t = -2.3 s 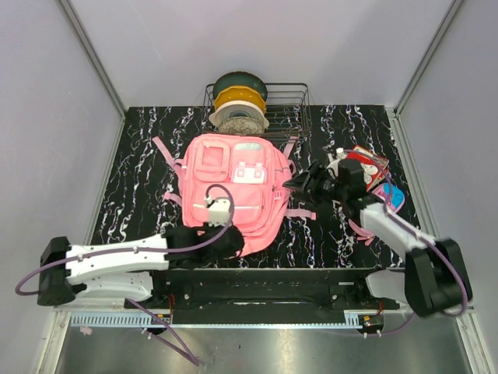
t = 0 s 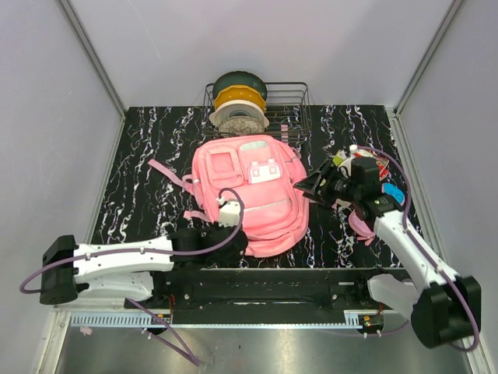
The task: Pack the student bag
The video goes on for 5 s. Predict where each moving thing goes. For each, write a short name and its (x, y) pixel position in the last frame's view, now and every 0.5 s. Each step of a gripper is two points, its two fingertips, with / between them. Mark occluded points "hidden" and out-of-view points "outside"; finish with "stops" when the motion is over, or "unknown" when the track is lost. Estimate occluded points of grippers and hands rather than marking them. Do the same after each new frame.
pink backpack: (251, 195) (258, 193) (261, 192) stops
robot's left gripper: (240, 241)/(241, 241) (269, 232)/(270, 232) (273, 233)/(274, 234) (283, 222)/(283, 222) (261, 248)/(280, 256) (264, 261)/(281, 266) (268, 251)/(284, 254) (270, 254)/(280, 255) (275, 254)/(278, 254) stops
robot's right gripper: (295, 186)/(303, 194) (285, 210)/(292, 219) (290, 215)/(297, 225) (291, 217)/(299, 228) (294, 222)/(303, 234) (295, 222)/(305, 234) (296, 220)/(305, 232) (296, 219)/(305, 231) (296, 217)/(305, 230) (295, 225)/(303, 237) (292, 233)/(298, 241)

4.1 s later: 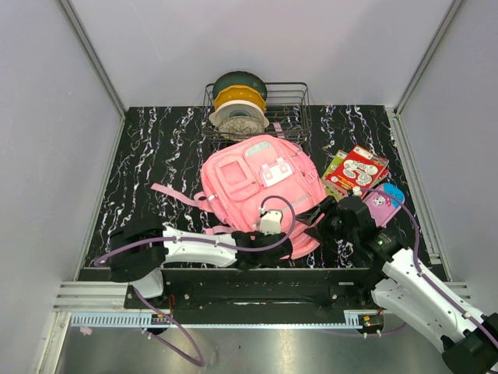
robot's left gripper: (275, 253)/(278, 254) (274, 252)/(277, 253) (274, 252)/(277, 253) (273, 251)/(276, 252) (271, 251)/(274, 252) (271, 247)/(274, 248) (243, 245)/(245, 246) (226, 230)/(232, 230) (231, 213)/(258, 221) (261, 203)/(284, 224) (279, 208)/(292, 224)
robot's right gripper: (296, 218)/(305, 230) (294, 228)/(303, 239) (291, 233)/(297, 241) (288, 231)/(295, 240) (289, 238)/(289, 239) (295, 231)/(295, 231) (299, 224)/(299, 224) (301, 218)/(301, 218) (293, 205)/(293, 205) (293, 197)/(293, 197) (291, 197)/(291, 197)

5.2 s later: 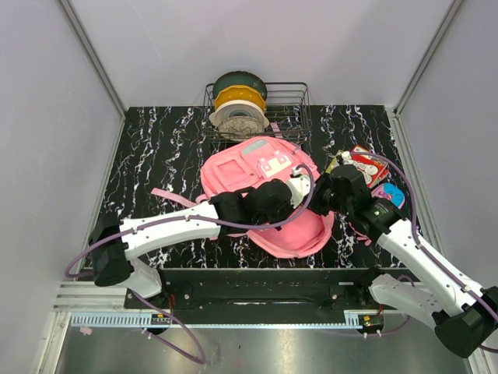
pink backpack: (269, 196) (261, 196) (253, 196) (243, 198) (240, 198) (240, 198) (239, 198) (235, 198) (229, 198) stops
red book with white bubbles: (357, 171) (357, 171) (357, 171) (357, 171) (357, 171) (359, 174) (359, 174) (340, 170) (301, 195) (281, 215) (251, 205)
robot's left gripper: (288, 212)/(289, 212) (275, 208)/(276, 208) (244, 198)/(244, 198) (237, 197)/(238, 198) (235, 197)/(236, 198) (234, 198)/(235, 198) (234, 198)/(234, 198) (226, 192)/(226, 192) (217, 184)/(218, 184) (217, 181)/(218, 182) (224, 191)/(225, 191)
robot's right gripper: (294, 198)/(294, 198) (300, 181)/(315, 192) (350, 171)/(367, 190) (355, 173)/(369, 192) (350, 180)/(363, 198) (355, 187)/(357, 190) (357, 192)/(360, 195) (347, 178)/(349, 180) (312, 209)/(313, 211) (296, 228)/(297, 230) (262, 212)/(264, 214)

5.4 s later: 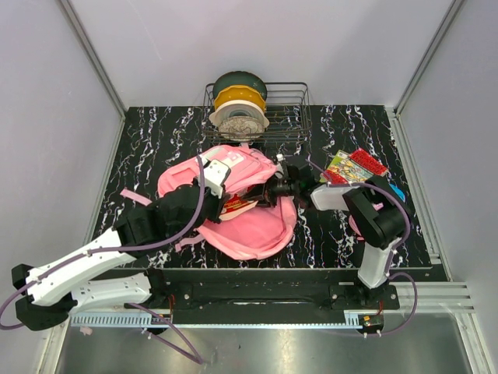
red book with white bubbles: (233, 196) (223, 195) (216, 196) (215, 196) (218, 195) (223, 192) (222, 189) stops
robot's left gripper: (228, 194)/(229, 194) (228, 194)/(229, 195) (225, 195)/(225, 196) (226, 198)/(227, 198) (220, 201)/(220, 201) (210, 197)/(210, 197) stops
robot's right gripper: (241, 201)/(242, 203) (229, 202)/(233, 206) (232, 199)/(237, 202) (234, 199)/(234, 199) (239, 198)/(249, 202) (275, 197)/(291, 203) (339, 173)/(356, 192) (353, 173)/(367, 192) (351, 175)/(361, 189) (360, 179)/(362, 181) (360, 183)/(362, 186)

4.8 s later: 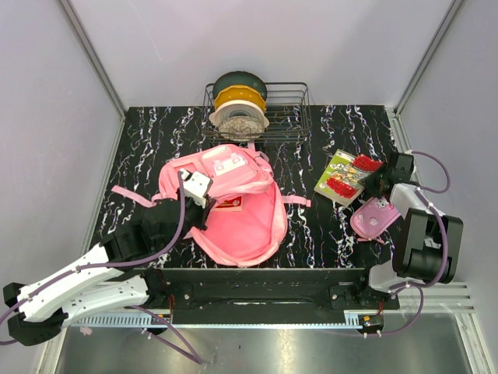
red illustrated treehouse book: (355, 177) (339, 178) (303, 202) (271, 219) (245, 214) (224, 212) (225, 212) (226, 214) (226, 214) (223, 212) (213, 205)
robot's left gripper: (213, 198)/(214, 199) (210, 196)/(211, 196) (208, 189)/(209, 189) (209, 188)/(210, 188) (214, 191)/(214, 191) (218, 192)/(219, 193) (215, 193)/(215, 194) stops
robot's right gripper: (362, 183)/(364, 186) (345, 180)/(347, 183) (308, 202)/(310, 204) (283, 225)/(285, 227) (254, 213)/(256, 216) (232, 203)/(234, 205) (237, 205)/(251, 213) (242, 224)/(257, 235) (239, 226)/(254, 239) (237, 227)/(241, 232) (230, 213)/(233, 214)

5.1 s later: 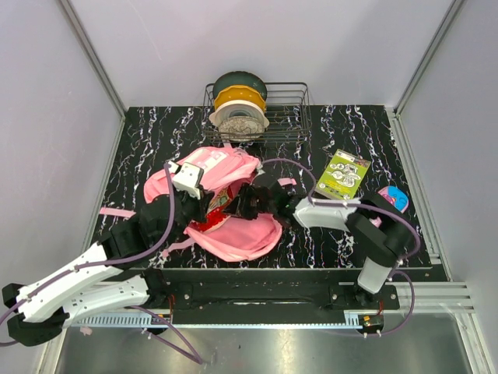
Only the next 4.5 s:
robot's left gripper: (212, 191)/(213, 192) (212, 193)/(213, 193) (212, 193)/(213, 193) (210, 192)/(218, 195) (225, 165)/(252, 182) (299, 159)/(322, 170) (314, 167)/(332, 170) (316, 178)/(333, 179) (318, 180)/(329, 180) (313, 185)/(318, 185)
robot's right gripper: (224, 212)/(226, 213) (215, 204)/(220, 207) (222, 203)/(233, 207) (274, 203)/(292, 209) (332, 176)/(350, 193) (354, 169)/(369, 189) (351, 172)/(364, 191) (347, 176)/(360, 195) (347, 179)/(353, 189) (347, 185)/(347, 185)

